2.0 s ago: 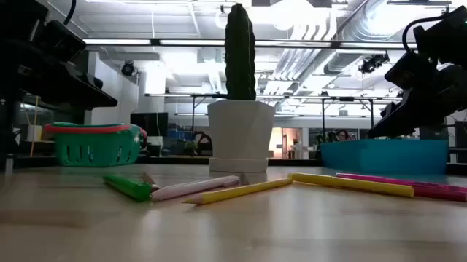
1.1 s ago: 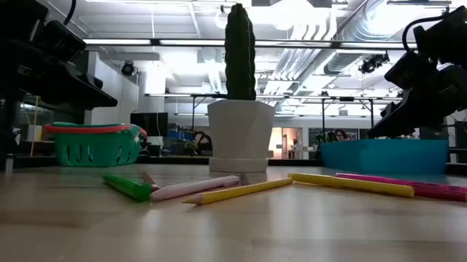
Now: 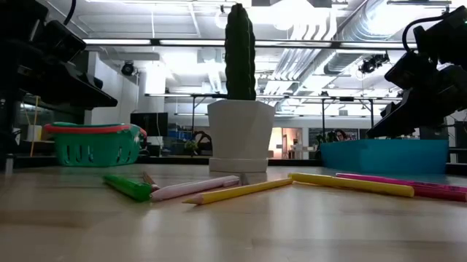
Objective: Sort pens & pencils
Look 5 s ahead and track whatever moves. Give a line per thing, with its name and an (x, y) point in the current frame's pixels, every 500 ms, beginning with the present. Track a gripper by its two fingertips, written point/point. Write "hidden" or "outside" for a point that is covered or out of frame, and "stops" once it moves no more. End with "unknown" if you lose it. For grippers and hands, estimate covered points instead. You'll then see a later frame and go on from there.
robot's left gripper: (116, 105)/(110, 104) (116, 105)/(110, 104) (116, 105)/(110, 104) (116, 105)/(110, 104) (128, 69)/(124, 65) (125, 4)/outside outside outside outside outside outside
robot's right gripper: (374, 135)/(369, 137) (374, 134)/(369, 137) (374, 134)/(369, 138) (368, 125)/(367, 133) (356, 124)/(359, 133) (342, 44)/(341, 56) outside outside outside (327, 29)/(336, 37) (359, 51)/(368, 58)

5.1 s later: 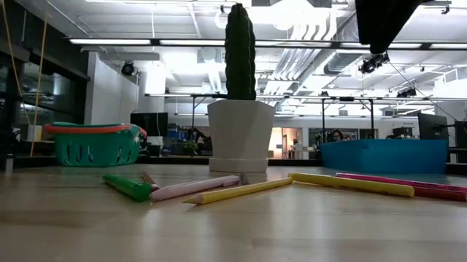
robot's right gripper: (366, 49)/(375, 55) (376, 31)/(386, 41) outside outside (418, 38)/(430, 51) (400, 107)/(414, 117) (381, 137)/(392, 140) (385, 157)/(396, 157) (371, 158)/(382, 158) (373, 170)/(385, 169) (379, 178)/(390, 177)

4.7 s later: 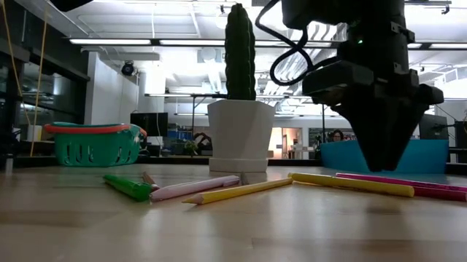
robot's right gripper: (376, 173)/(388, 172) (385, 181)/(396, 179) (387, 182)/(397, 179) (378, 181)/(389, 179) (375, 181)/(386, 179) (376, 183)/(386, 181) (372, 184)/(383, 182) (364, 183)/(374, 181) (364, 187)/(374, 185) stops

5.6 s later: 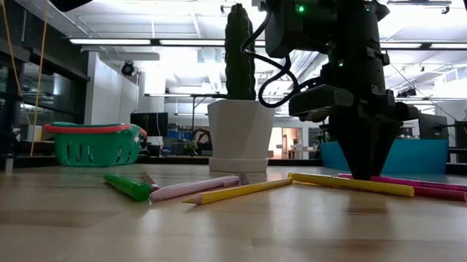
bright pink pen: (403, 182) (402, 176) (387, 155) (351, 112) (344, 85) (346, 89) (349, 100) (358, 105) (369, 113) (364, 124) (361, 125)
robot's left gripper: outside outside outside outside outside outside (115, 10)/(107, 1) (123, 19)/(116, 12) (123, 19)/(115, 12) (119, 22)/(111, 15) (119, 22)/(111, 15)
robot's right gripper: (366, 186)/(370, 186) (366, 186)/(370, 186) (352, 163)/(357, 163) (317, 116)/(322, 118) (319, 83)/(323, 85) (320, 89)/(324, 90) (337, 101)/(340, 101) (350, 106)/(353, 106) (359, 114)/(362, 114) (352, 126)/(355, 125) (350, 126)/(357, 126)

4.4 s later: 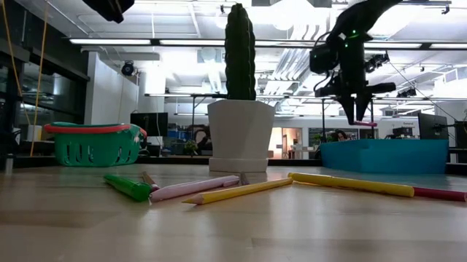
robot's left gripper: (119, 22)/(111, 15) (119, 22)/(111, 15) (119, 21)/(111, 15) (117, 19)/(109, 12) (116, 18)/(107, 9) outside outside outside outside outside outside
robot's right gripper: (354, 125)/(357, 125) (350, 126)/(356, 126) (345, 126)/(353, 126) (330, 108)/(338, 110) (328, 69)/(336, 74) (324, 30)/(333, 41) (336, 71)/(347, 81) (337, 97)/(348, 102) (331, 131)/(342, 131) (342, 161)/(353, 160) (322, 160)/(333, 160)

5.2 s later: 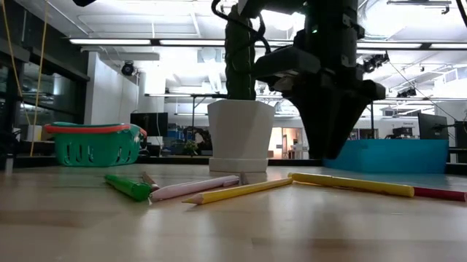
yellow pen: (351, 184) (351, 184) (349, 184) (347, 184) (343, 160) (341, 127) (340, 91) (344, 92) (349, 98) (354, 105) hidden
robot's left gripper: outside outside outside outside outside outside outside (83, 5)/outside (102, 21)/(92, 13) (117, 21)/(110, 15) (116, 24)/(109, 19)
robot's right gripper: (320, 160)/(331, 160) (326, 177)/(337, 175) (331, 190)/(341, 187) (333, 189)/(336, 188) (332, 174)/(334, 174) (329, 116)/(331, 116) (334, 91)/(336, 91) (335, 94)/(337, 94) (345, 102)/(346, 102) (353, 106)/(355, 106) (350, 121)/(356, 121)

